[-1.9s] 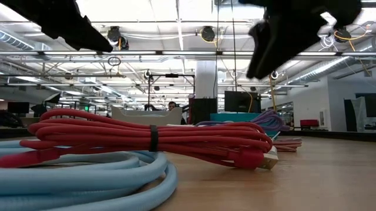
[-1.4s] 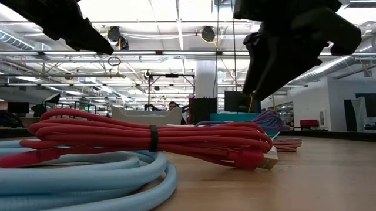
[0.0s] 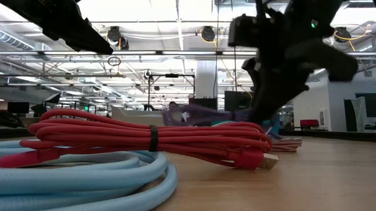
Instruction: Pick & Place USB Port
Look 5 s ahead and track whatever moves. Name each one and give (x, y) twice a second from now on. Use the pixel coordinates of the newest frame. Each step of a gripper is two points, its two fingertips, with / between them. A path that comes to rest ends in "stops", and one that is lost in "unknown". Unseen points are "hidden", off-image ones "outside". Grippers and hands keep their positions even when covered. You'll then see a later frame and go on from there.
purple cable bundle: (222, 119) (224, 86) (226, 54) hidden hidden hidden hidden hidden hidden hidden hidden
robot's left gripper: (112, 51)/(108, 47) (111, 53)/(107, 49) (110, 54)/(107, 50) (109, 58)/(106, 55) (110, 59)/(108, 56) (109, 60)/(106, 57) (51, 62)/(31, 47) (83, 70)/(67, 63) outside outside outside
robot's right gripper: (254, 120)/(253, 119) (221, 33)/(221, 33) (238, 53)/(238, 53) (260, 107)/(260, 107) (257, 110)/(257, 107) (237, 69)/(241, 66) (248, 28)/(247, 37) (249, 59)/(247, 65) (219, 75)/(217, 86) (203, 69)/(193, 82) (207, 79)/(198, 91)

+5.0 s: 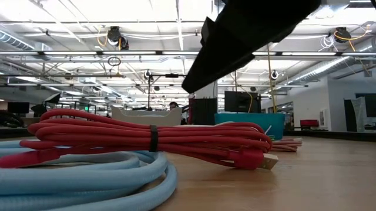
red USB cable bundle: (146, 139) (146, 139) (149, 142) (167, 61) (246, 45) (331, 104) (360, 151) (352, 154) stops
robot's left gripper: outside outside outside outside outside outside outside outside (83, 50)/(67, 43) (77, 116)/(49, 110) (110, 110)/(62, 96)
robot's right gripper: (207, 79)/(198, 91) (200, 133)/(191, 136) (206, 156)/(204, 156) (184, 86)/(184, 88) (239, 42)/(239, 42) outside outside outside/(356, 77) outside outside (283, 20)/(280, 32)

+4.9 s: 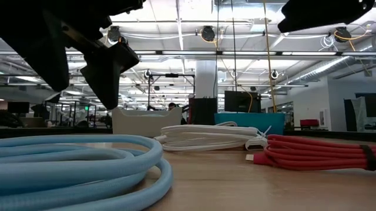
light blue coiled cable: (60, 175) (60, 175) (52, 169) (148, 12) (148, 36) (147, 61) (148, 85) (151, 101) (148, 109) (147, 114) (147, 118)
robot's left gripper: (111, 107)/(64, 93) (103, 141)/(63, 140) (97, 154)/(91, 155) (141, 21)/(141, 21) (137, 33)/(138, 33) (134, 70)/(135, 70) (134, 82)/(135, 82) (139, 100)/(139, 100) (134, 104)/(135, 104) (137, 105)/(137, 105) (135, 106)/(141, 105)
robot's right gripper: (282, 16)/(279, 29) (282, 22)/(280, 34) (282, 21)/(280, 33) (278, 22)/(277, 34) (261, 32)/(259, 46) (257, 27)/(255, 42) (249, 31)/(249, 44) stops

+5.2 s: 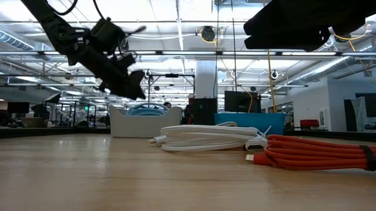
thin white cable bundle: (211, 132) (211, 132) (211, 132) (211, 132) (211, 132) hidden (194, 84) (221, 90) hidden hidden hidden
robot's left gripper: (137, 98)/(146, 97) (152, 42)/(153, 32) outside outside outside outside outside (116, 0)/outside stops
robot's right gripper: (248, 31)/(248, 45) (229, 57)/(237, 66) (212, 95)/(219, 93) (228, 103)/(225, 98) (223, 130)/(220, 123) (218, 133)/(217, 127) (198, 107)/(198, 107) (248, 74)/(248, 74) (262, 105)/(262, 105) (258, 107)/(259, 107) (249, 103)/(254, 96)

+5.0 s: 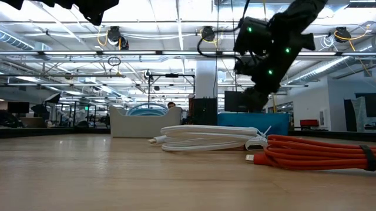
red USB cable bundle: (352, 154) (352, 154) (352, 154) (352, 154) (352, 154) (352, 154) (352, 154) (352, 154) (352, 154) (354, 154) (293, 97)
white HDMI cable bundle: (209, 138) (209, 138) (209, 138) (206, 138) (188, 139) (177, 139) stops
pink cable bundle: (261, 145) (261, 145) (261, 145) (259, 145) (249, 144) (242, 143) (241, 144) (241, 144) (241, 144) (241, 144) (221, 144)
robot's right gripper: (249, 103)/(254, 96) (202, 64)/(212, 68) (227, 56)/(234, 69) (260, 98)/(270, 107) (244, 133)/(256, 139) (228, 133)/(240, 142) (234, 98)/(240, 109) (346, 93)/(339, 117) outside/(373, 173) outside (280, 81)/(280, 80)

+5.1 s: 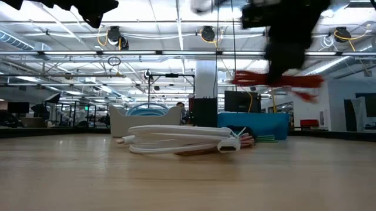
red USB cable bundle: (278, 83) (263, 80) (249, 77) (254, 69) (266, 93) (257, 97) (251, 96) hidden hidden hidden hidden
robot's left gripper: (116, 4)/outside (116, 5)/outside (116, 5)/outside (116, 5)/outside (118, 8)/outside (118, 9)/outside (118, 9)/outside (117, 11)/outside stops
robot's right gripper: (270, 75)/(271, 74) (254, 69)/(254, 68) (244, 72)/(244, 72) (246, 61)/(246, 61) (266, 92)/(266, 92) (250, 92)/(250, 92) (248, 92)/(248, 92) (245, 91)/(245, 91) (240, 88)/(241, 88) (226, 71)/(229, 73) (223, 66)/(227, 77)

